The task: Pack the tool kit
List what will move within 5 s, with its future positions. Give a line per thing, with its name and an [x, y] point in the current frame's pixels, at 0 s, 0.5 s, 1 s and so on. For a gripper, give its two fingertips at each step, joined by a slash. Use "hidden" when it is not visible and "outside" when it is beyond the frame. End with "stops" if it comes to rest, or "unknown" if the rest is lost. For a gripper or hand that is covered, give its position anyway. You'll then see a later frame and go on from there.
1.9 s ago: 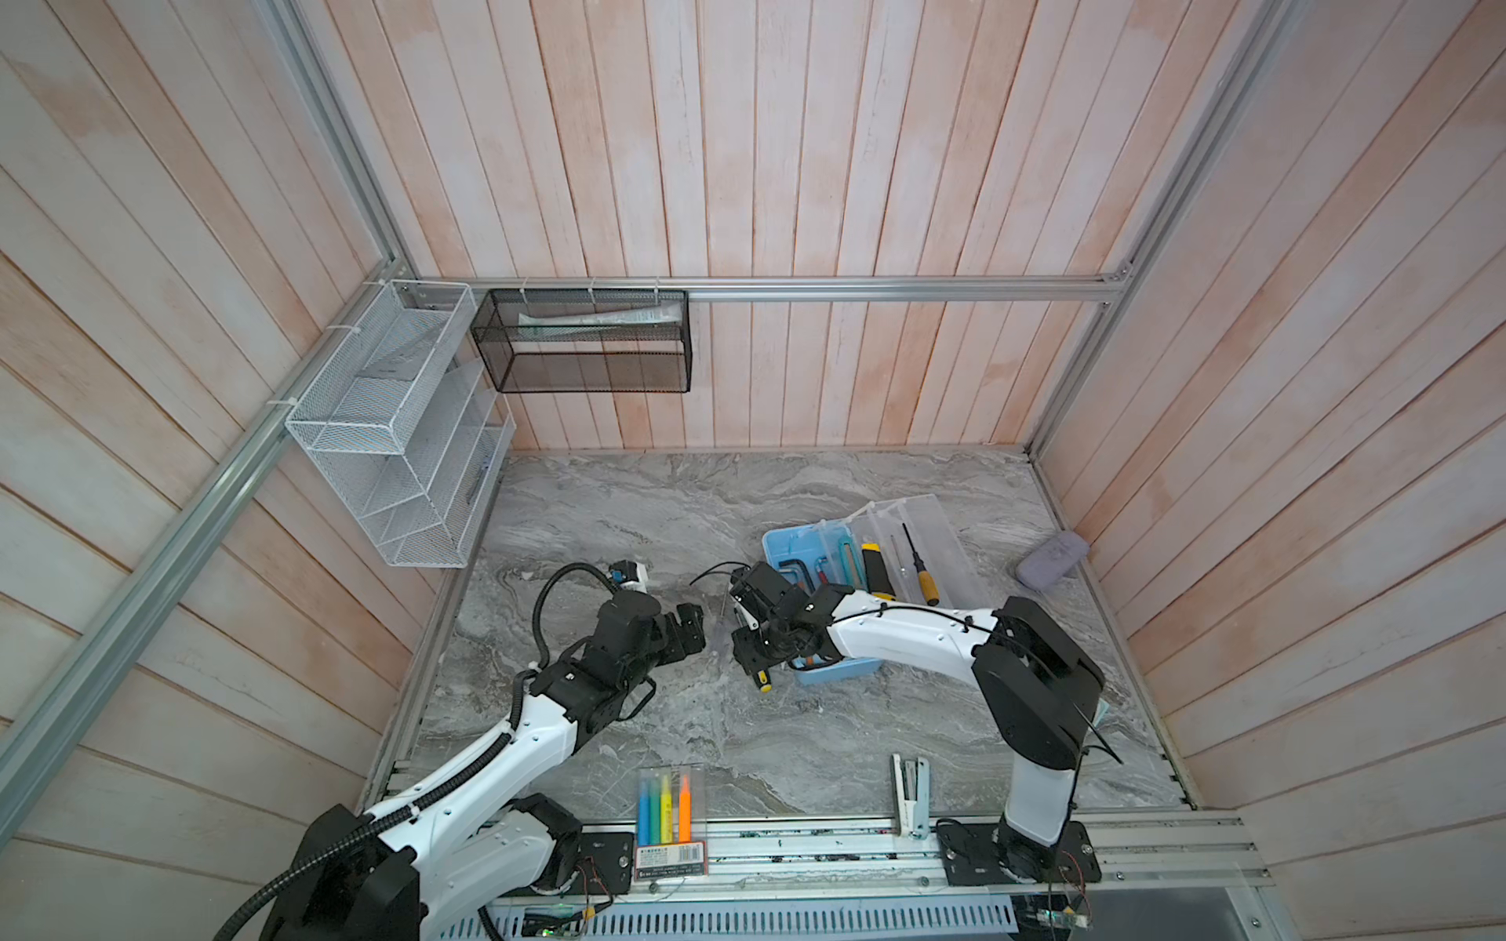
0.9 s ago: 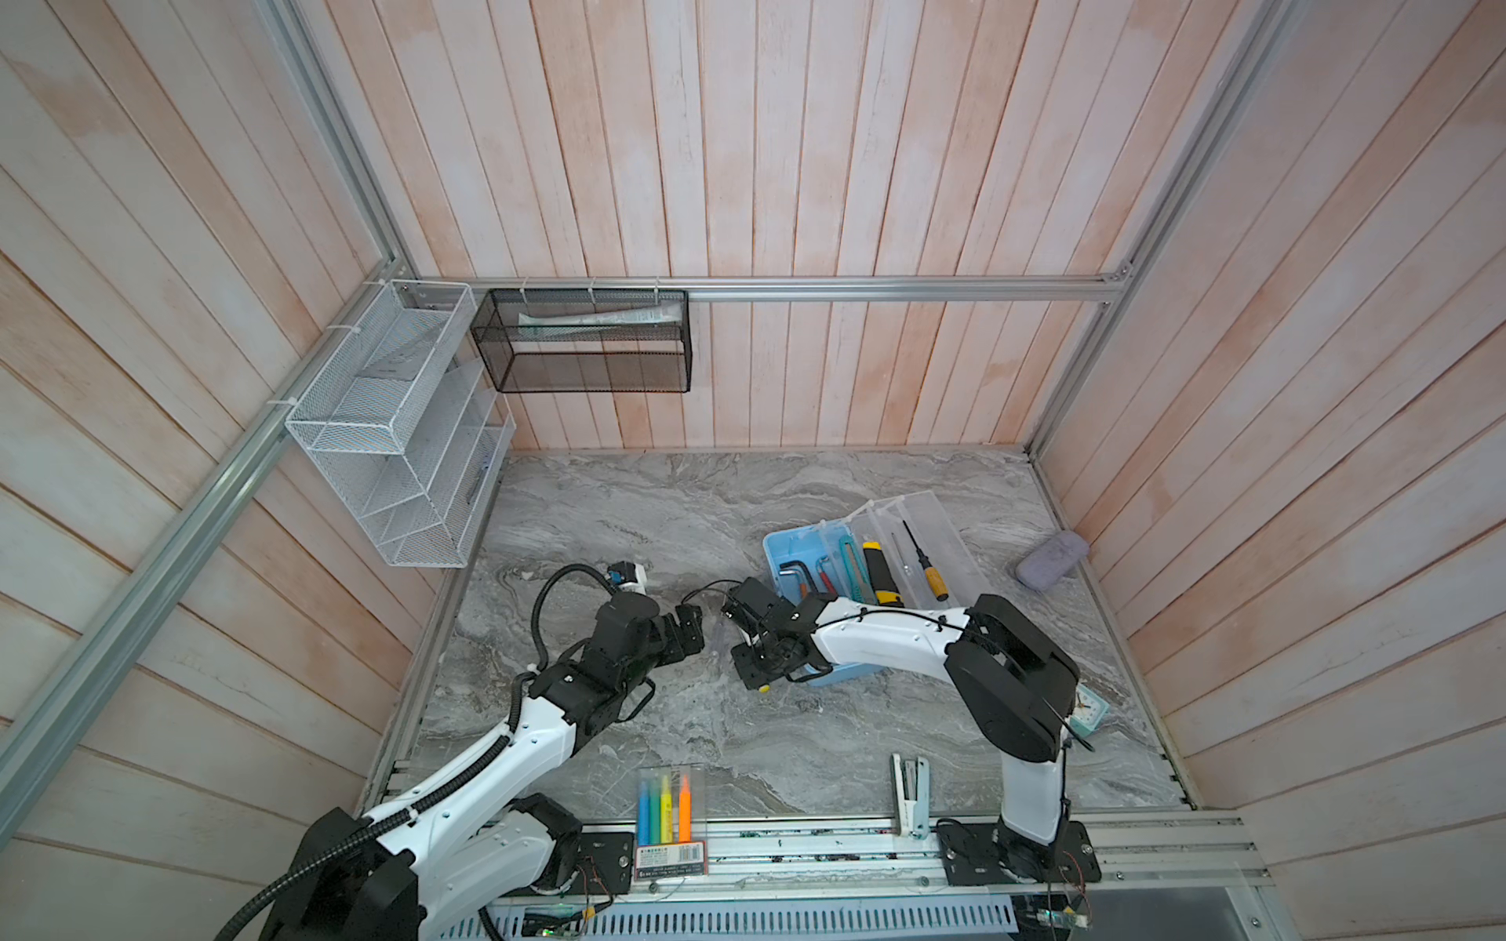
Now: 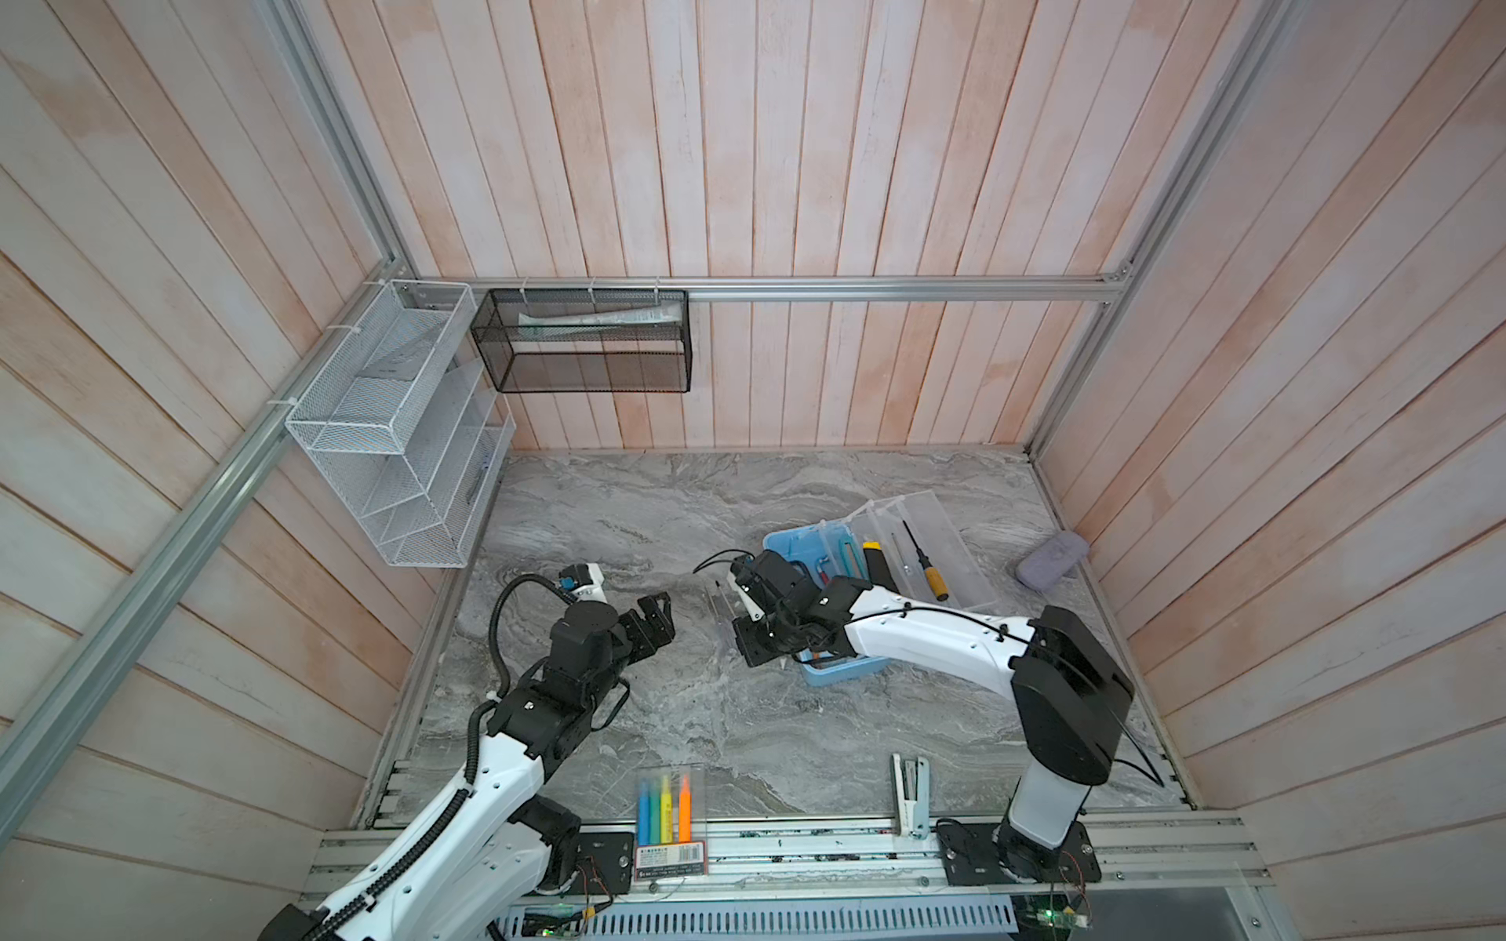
black screwdriver with yellow end: [753, 630] hidden hidden hidden hidden hidden hidden [955, 560] stops
robot's left gripper: [619, 619]/[667, 598] [634, 614]/[680, 594] [643, 615]/[689, 597] [648, 615]/[694, 598] [651, 617]/[697, 600] [651, 611]/[697, 594] [654, 611]/[700, 595] [655, 608]/[698, 593] [629, 631]/[668, 608] stops
robot's right gripper: [740, 643]/[749, 639] [850, 540]/[861, 537] [937, 534]/[949, 532] [942, 566]/[953, 563] [951, 575]/[962, 572] [947, 571]/[963, 566] [908, 534]/[927, 530] [769, 554]/[794, 545] [733, 599]/[754, 590] [713, 617]/[728, 609] [716, 637]/[729, 629]

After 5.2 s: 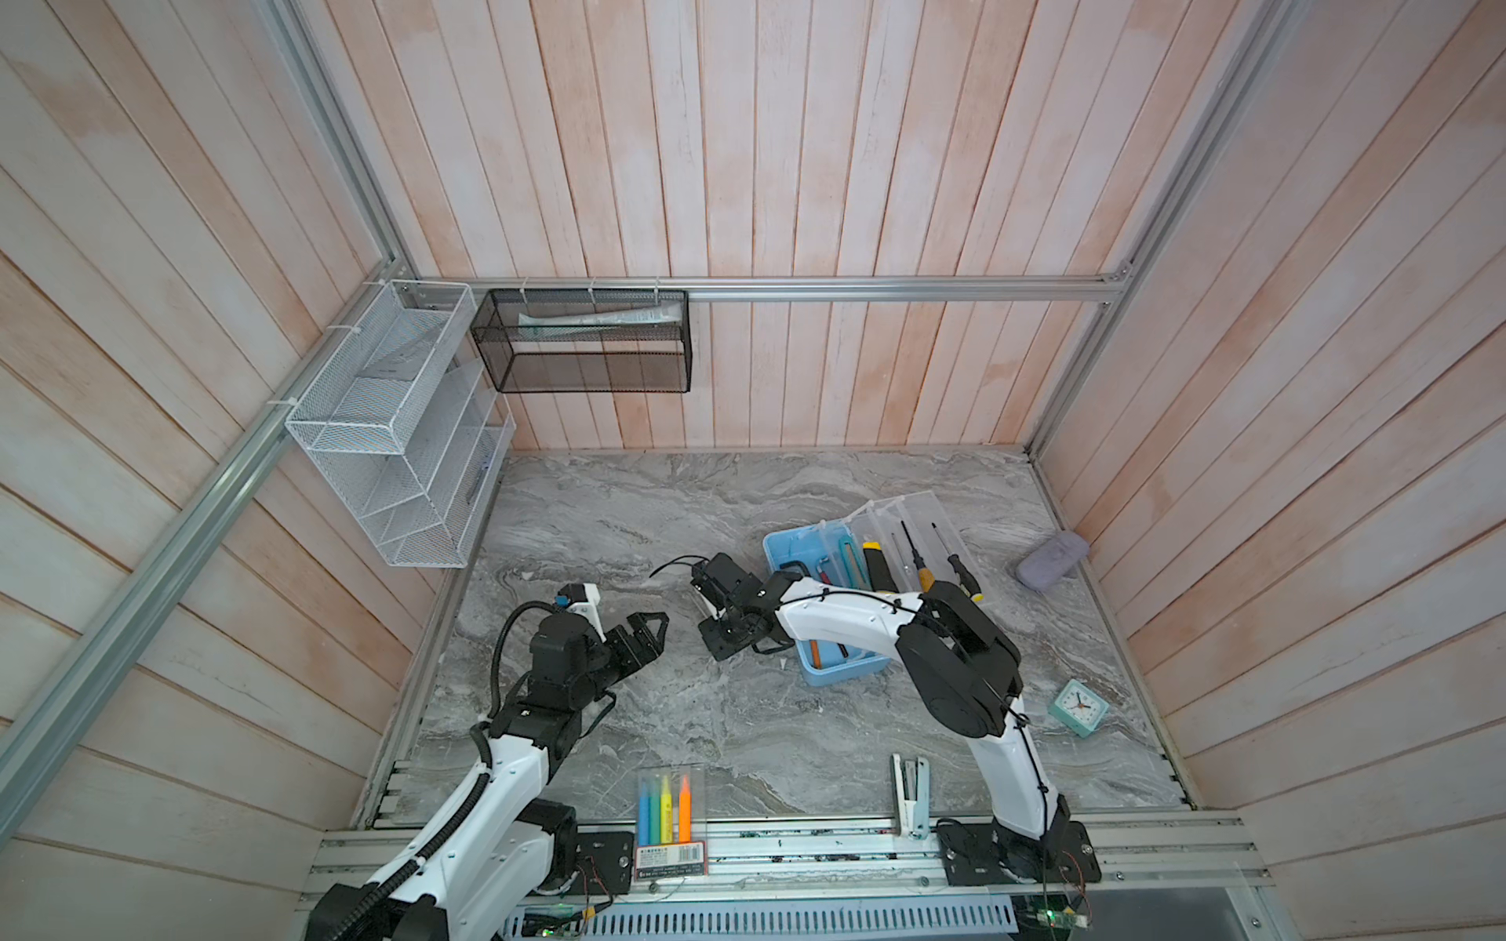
robot's left gripper: [629, 640]/[666, 618] [629, 640]/[666, 618] [629, 640]/[666, 618] [628, 638]/[665, 616] [629, 640]/[666, 618] [634, 644]/[671, 622] [636, 644]/[672, 622] [636, 644]/[673, 622] [641, 642]/[677, 620] [697, 577]/[746, 569] [739, 562]/[785, 558]
robot's right gripper: [713, 639]/[721, 635] [713, 639]/[719, 636] [714, 629]/[719, 626] [797, 544]/[804, 541] [914, 535]/[922, 532] [946, 563]/[953, 561] [954, 569]/[962, 567] [946, 574]/[957, 571] [943, 573]/[960, 568] [912, 542]/[938, 542] [904, 552]/[928, 551]

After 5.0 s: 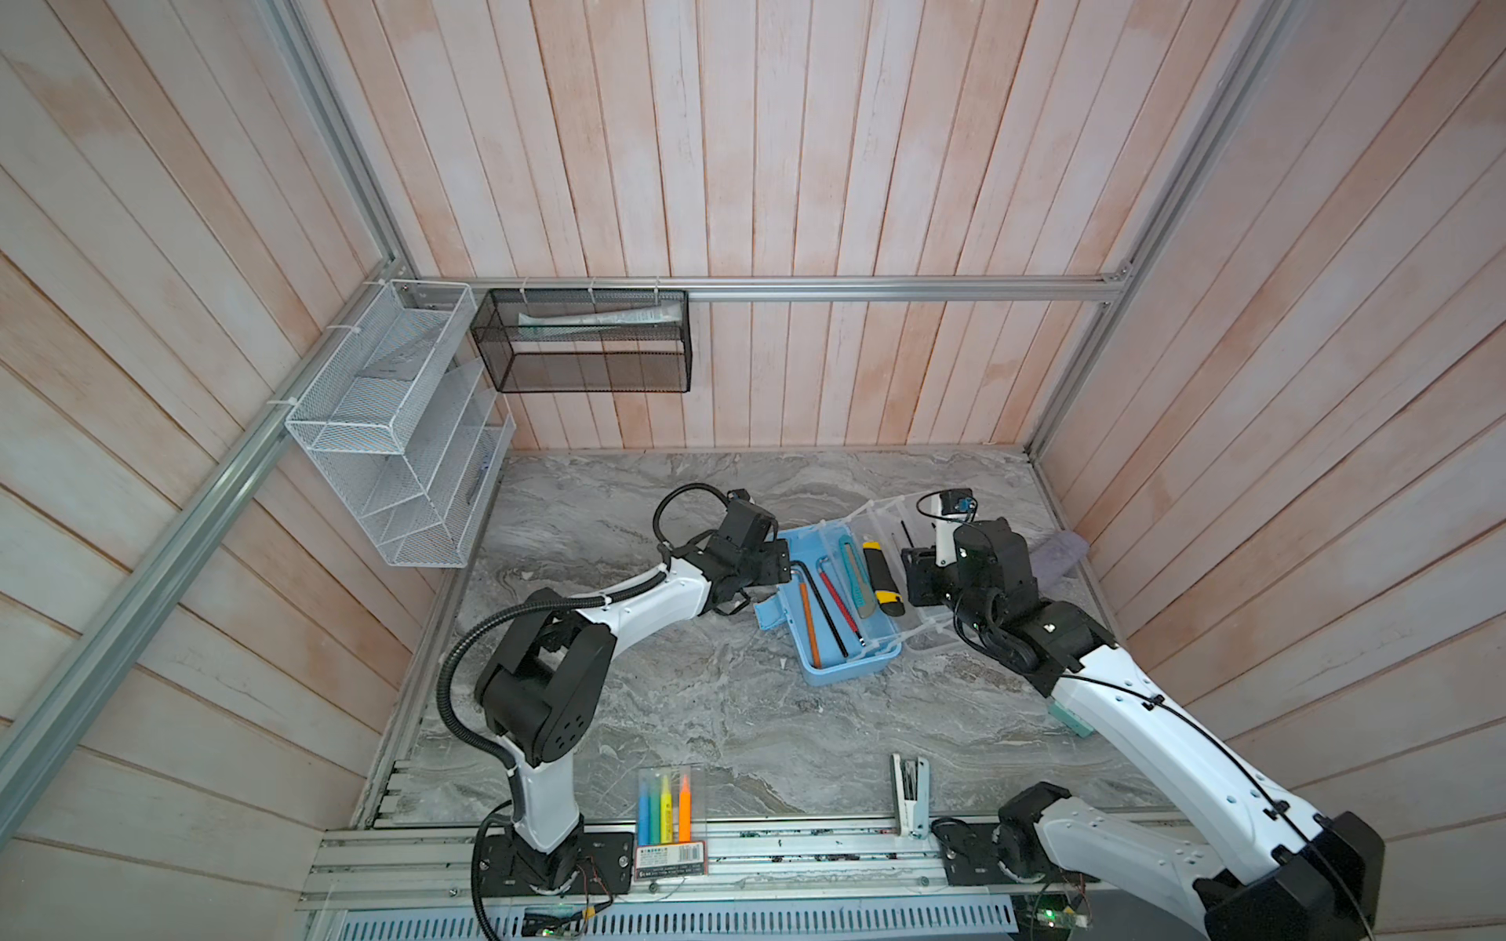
blue toolbox with clear lid: [871, 588] [871, 588] [864, 583] [846, 576] [842, 574] [842, 574] [842, 574] [837, 574] [830, 569] [807, 555] [798, 557]
black screwdriver with yellow end: hidden hidden hidden [922, 555] [922, 555] [922, 555] [922, 555] [915, 555] [891, 551] [847, 543] hidden
small clear screwdriver: hidden hidden hidden [899, 548] [899, 548] [899, 548] [898, 548] [892, 548] [870, 544] [826, 536] hidden
robot's left gripper: [739, 562]/[785, 558] [756, 552]/[785, 551] [743, 542]/[766, 540] [721, 531]/[744, 527] [736, 525]/[758, 521] [740, 532]/[759, 529] [742, 530]/[746, 529] [738, 531]/[755, 527] stops
robot's right gripper: [904, 552]/[928, 551] [904, 551]/[928, 550] [904, 551]/[928, 550] [951, 562]/[973, 568] [970, 599]/[984, 611] [948, 610]/[958, 619] [943, 613]/[945, 615] [944, 614]/[946, 616] [940, 584]/[943, 586] [868, 549]/[873, 550] [779, 583]/[780, 583]

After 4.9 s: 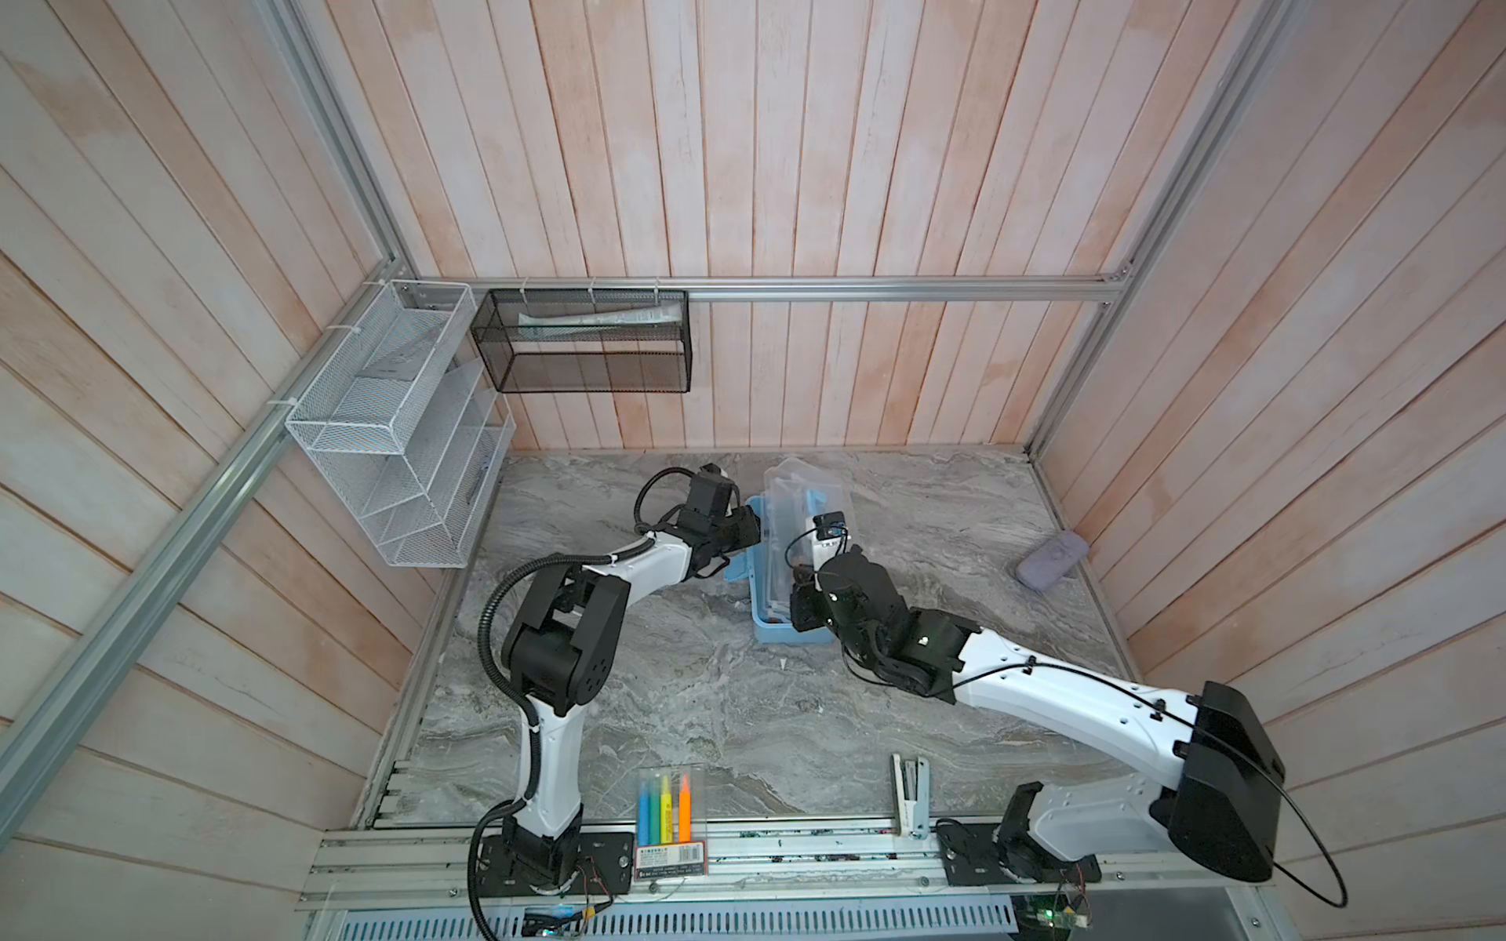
blue toolbox with clear lid: [795, 555] [809, 565] [816, 569] [828, 571] stops
robot's left gripper: [739, 530]/[761, 523] [745, 541]/[765, 534] [752, 566]/[772, 559] [764, 590]/[784, 584] [729, 582]/[749, 575] [748, 587]/[764, 580] [755, 582]/[767, 576] stops
robot's right gripper: [795, 569]/[798, 569] [770, 580]/[774, 578] [832, 545]/[833, 545] [822, 547]/[823, 546] [861, 522]/[869, 523] [869, 526]/[872, 527] stops

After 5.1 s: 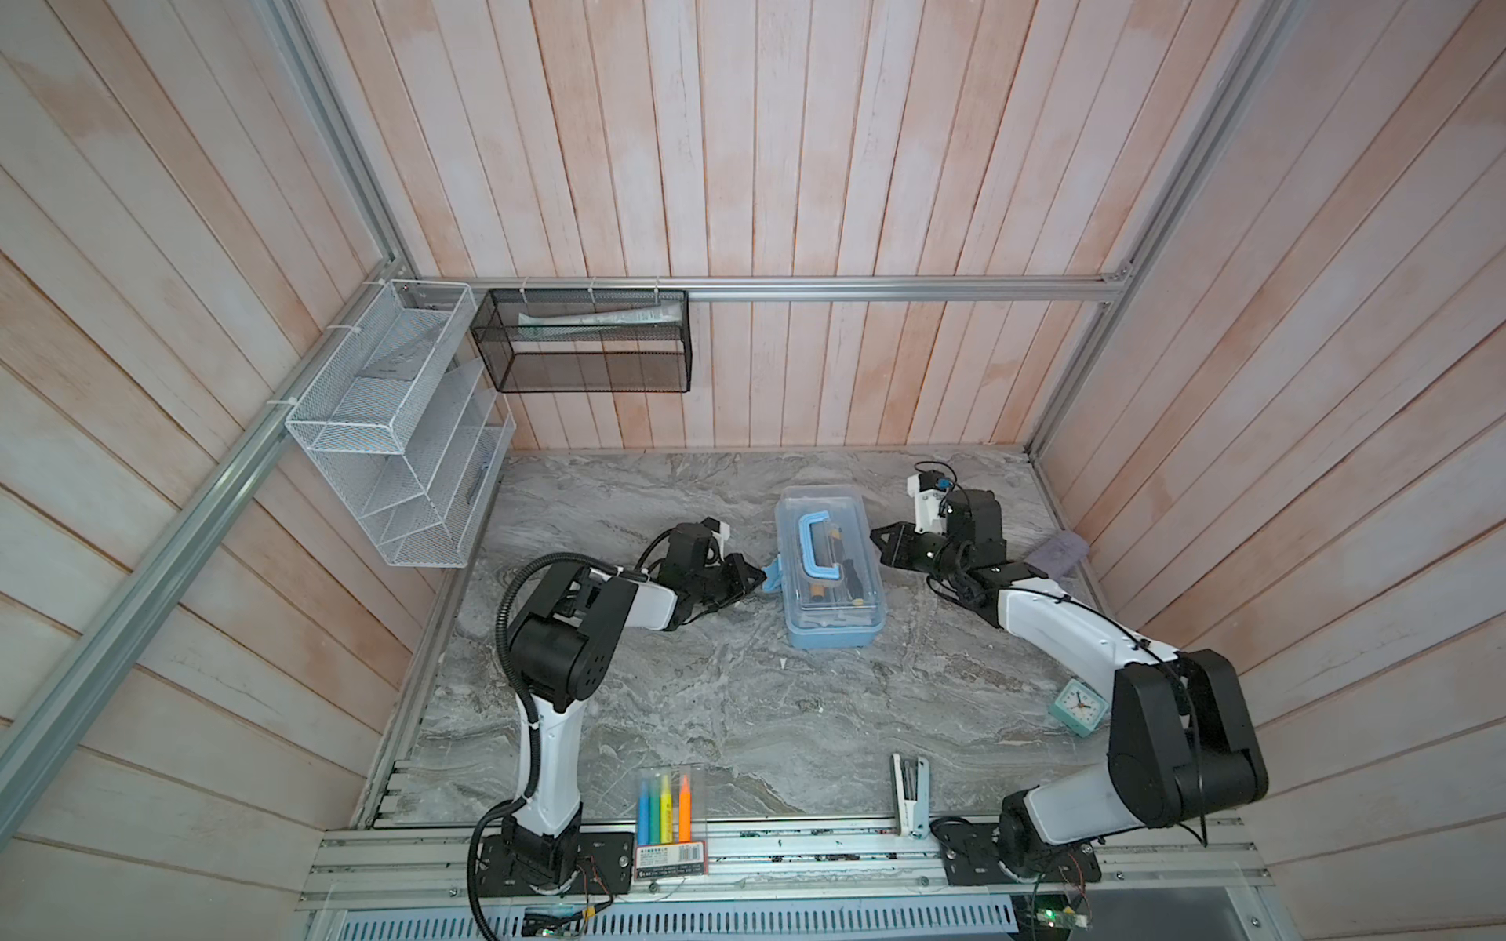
robot's left gripper: [763, 578]/[766, 576] [758, 565]/[761, 563] [764, 560]/[768, 558] [777, 558]/[781, 556] [755, 545]/[774, 537] [751, 559]/[771, 554] [762, 559]/[776, 555] [767, 562]/[773, 560] [762, 560]/[767, 559] [761, 550]/[777, 544] [773, 551]/[785, 547]

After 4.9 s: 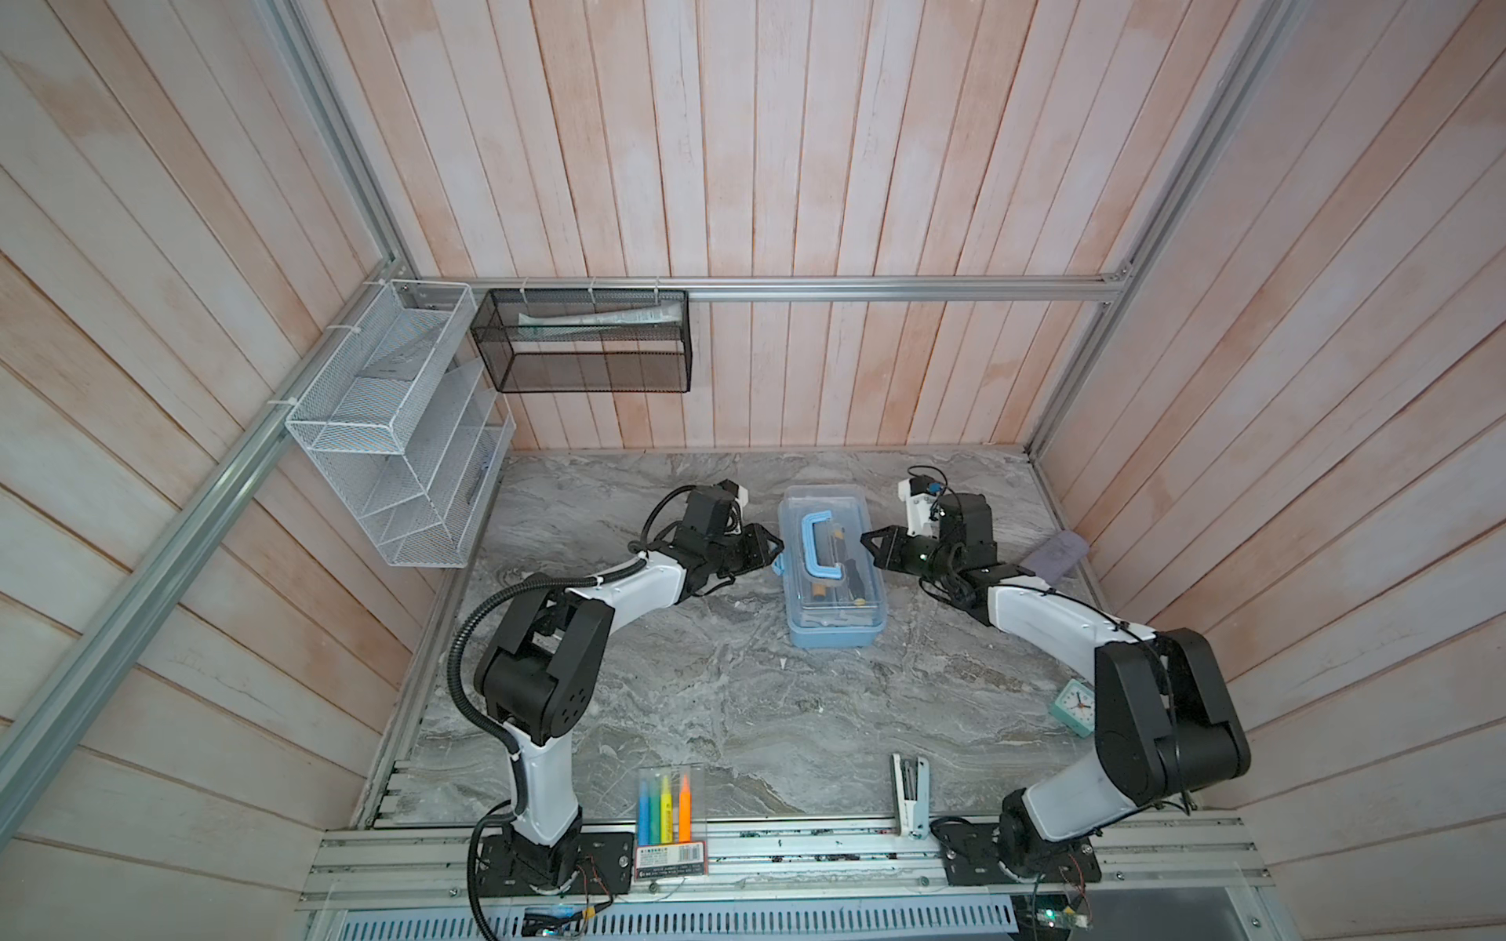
robot's left gripper: [771, 550]/[783, 546] [774, 553]/[788, 548] [777, 551]/[789, 547] [776, 554]/[786, 550] [778, 561]/[787, 557] [776, 563]/[788, 557] [777, 567]/[788, 562] [780, 567]/[791, 562] [782, 563]/[791, 557] [774, 570]/[788, 560] [726, 547]/[758, 536]
robot's right gripper: [861, 538]/[862, 538] [860, 538]/[861, 538] [860, 538]/[860, 538] [858, 537]/[859, 537] [857, 535]/[857, 535] [852, 531]/[852, 531] [830, 536]/[831, 536] [823, 540]/[824, 540] [824, 534]/[825, 534] [825, 532]/[826, 532] [830, 539]/[836, 540]

